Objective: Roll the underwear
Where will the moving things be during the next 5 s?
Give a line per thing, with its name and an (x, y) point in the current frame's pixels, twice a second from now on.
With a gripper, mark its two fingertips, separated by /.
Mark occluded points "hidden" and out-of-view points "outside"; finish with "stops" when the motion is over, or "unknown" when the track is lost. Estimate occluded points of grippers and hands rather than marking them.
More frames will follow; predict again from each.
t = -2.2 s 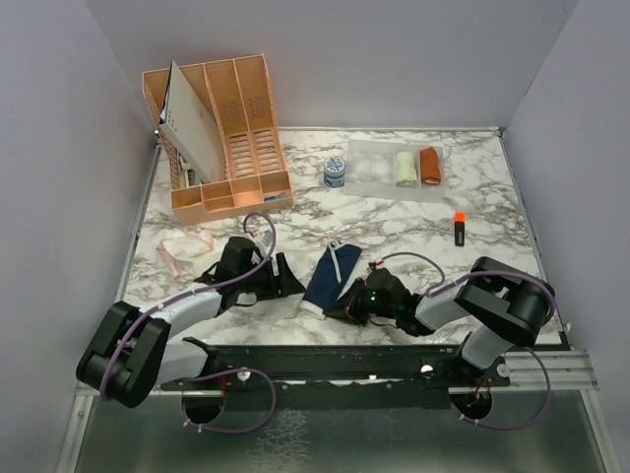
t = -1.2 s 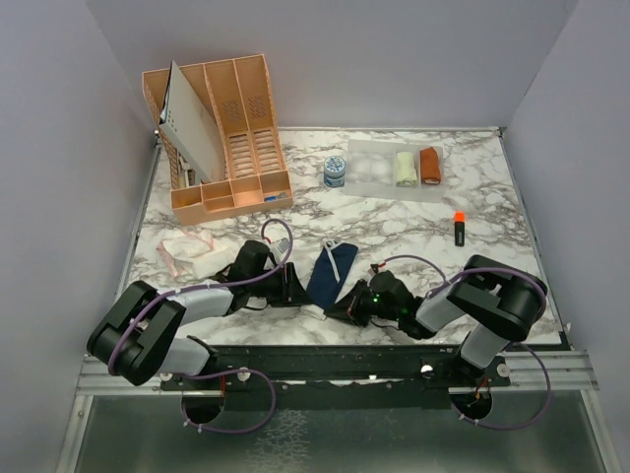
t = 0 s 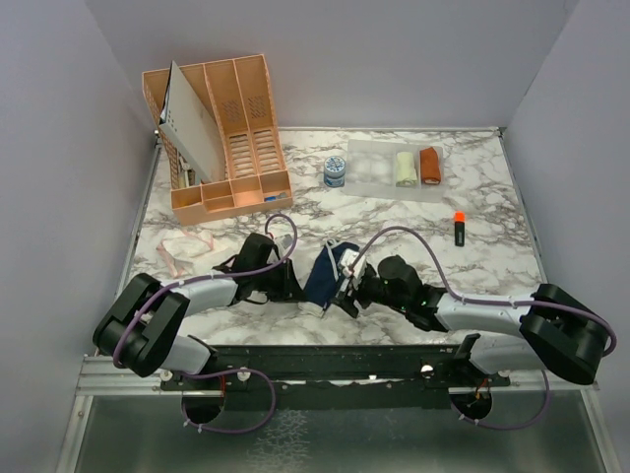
robot's left gripper: (305, 298)/(306, 298) (302, 297)/(304, 297) (301, 297)/(303, 296) (302, 296)/(303, 296) (302, 297)/(304, 296) (302, 296)/(303, 296) (292, 293)/(306, 291) (294, 297)/(308, 293) (305, 302)/(316, 299) (310, 302)/(310, 302) (300, 298)/(300, 298)
robot's right gripper: (331, 299)/(341, 275) (334, 309)/(332, 285) (332, 313)/(328, 291) (321, 317)/(315, 301) (316, 317)/(312, 307) (314, 310)/(314, 310) (318, 315)/(318, 315) (324, 311)/(324, 311) (326, 306)/(326, 306) (324, 313)/(326, 307) (317, 315)/(318, 292)

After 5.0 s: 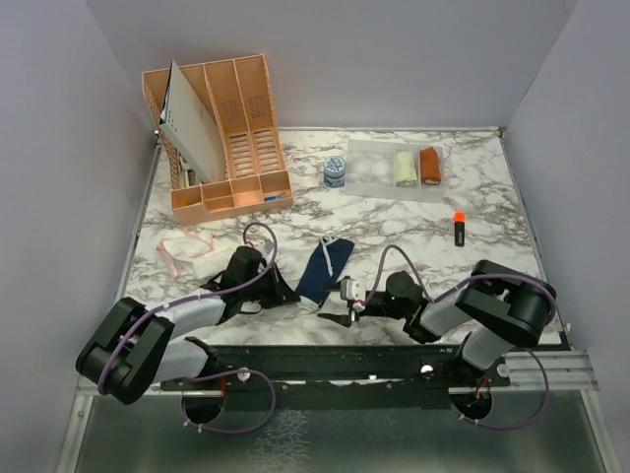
navy underwear with white trim: (324, 273) (315, 270) (312, 271) (311, 272) (310, 273) (312, 272) (314, 265) (316, 261) stops
robot's left gripper: (299, 298)/(299, 298) (291, 298)/(292, 298) (292, 299)/(292, 299) (291, 301)/(291, 301) (286, 300)/(291, 297) (277, 298)/(293, 289) (280, 285)/(296, 280) (287, 285)/(302, 288) (299, 279)/(315, 292) (304, 281)/(319, 296) (317, 285)/(318, 286)
robot's right gripper: (317, 315)/(318, 292) (310, 326)/(306, 306) (304, 317)/(300, 302) (304, 310)/(303, 306) (303, 309)/(303, 309) (310, 302)/(310, 302) (316, 293)/(316, 293) (323, 286)/(323, 286) (323, 284)/(323, 285) (324, 284)/(324, 284) (323, 278)/(327, 280)

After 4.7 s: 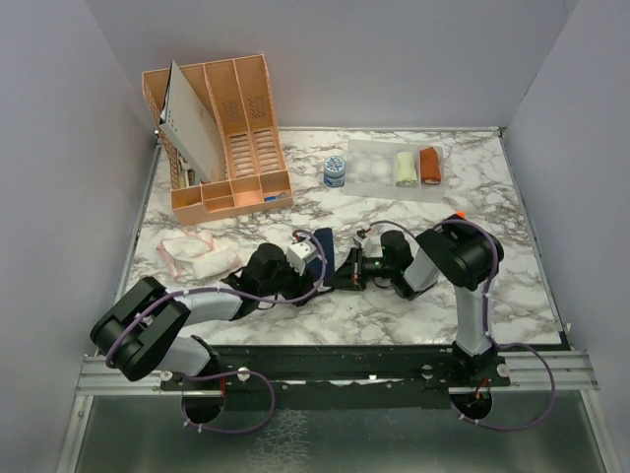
navy underwear with white trim: (318, 260) (321, 265) (324, 268) (324, 271) (325, 273) (324, 273) (325, 273) (326, 272) (330, 270) (333, 269) (336, 272)
robot's left gripper: (310, 283)/(319, 292) (318, 286)/(319, 287) (318, 297)/(319, 298) (318, 297)/(319, 298) (317, 298)/(318, 298) (309, 295)/(318, 301) (286, 287)/(310, 295) (295, 291)/(317, 298) (311, 290)/(320, 292) (322, 288)/(322, 288) (318, 287)/(319, 287)
robot's right gripper: (325, 284)/(325, 285) (327, 279)/(332, 272) (330, 310)/(330, 286) (324, 307)/(324, 290) (322, 308)/(323, 296) (321, 305)/(321, 304) (325, 300)/(325, 300) (327, 294)/(327, 294) (328, 293)/(328, 294) (335, 286)/(341, 281) (334, 313)/(334, 289)

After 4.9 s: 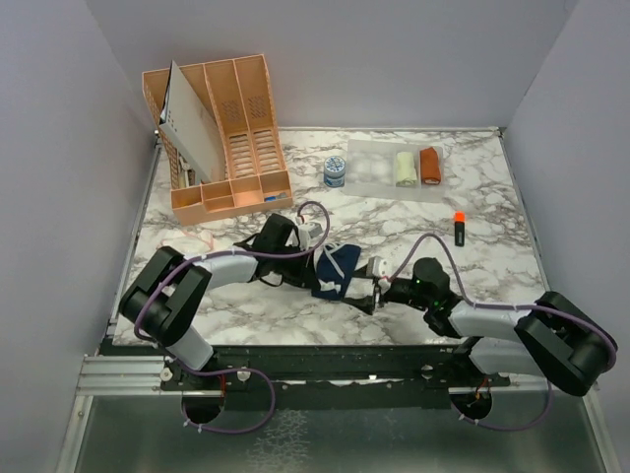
navy underwear with white trim: (336, 271) (336, 278) (333, 278) (334, 278) (338, 277) (342, 275) (344, 275) (346, 276) (338, 277) (330, 278) (323, 279)
robot's left gripper: (319, 286)/(320, 286) (317, 294)/(317, 294) (314, 296)/(314, 296) (297, 284)/(309, 287) (298, 272)/(314, 277) (311, 275)/(326, 287) (319, 265)/(335, 278) (334, 278)/(335, 278) (330, 282)/(330, 282) (314, 278)/(315, 278) (311, 281)/(311, 282)
robot's right gripper: (340, 300)/(344, 277) (325, 317)/(320, 298) (324, 306)/(323, 298) (325, 303)/(325, 302) (328, 302)/(328, 301) (336, 292)/(336, 292) (340, 289)/(341, 290) (341, 288)/(345, 294) (347, 279)/(361, 264) (351, 252)/(371, 238) (318, 305)/(322, 280)

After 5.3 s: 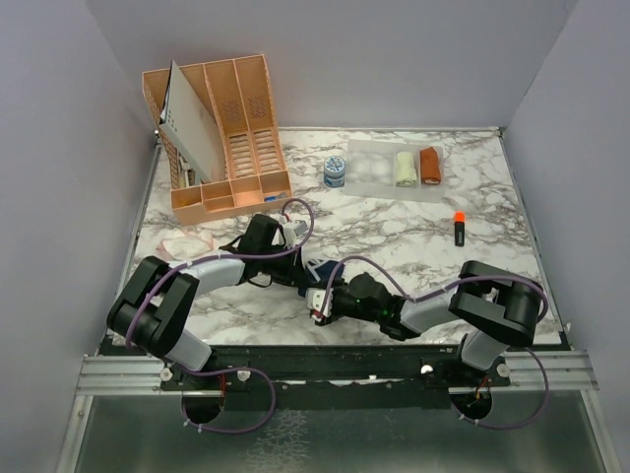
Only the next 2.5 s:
robot's left gripper: (310, 284)/(310, 284) (310, 284)/(310, 284) (302, 277)/(315, 280) (302, 275)/(315, 281) (311, 265)/(324, 286) (319, 273)/(326, 301)
robot's right gripper: (309, 305)/(310, 285) (313, 299)/(314, 292) (319, 299)/(320, 297) (328, 291)/(329, 290) stops

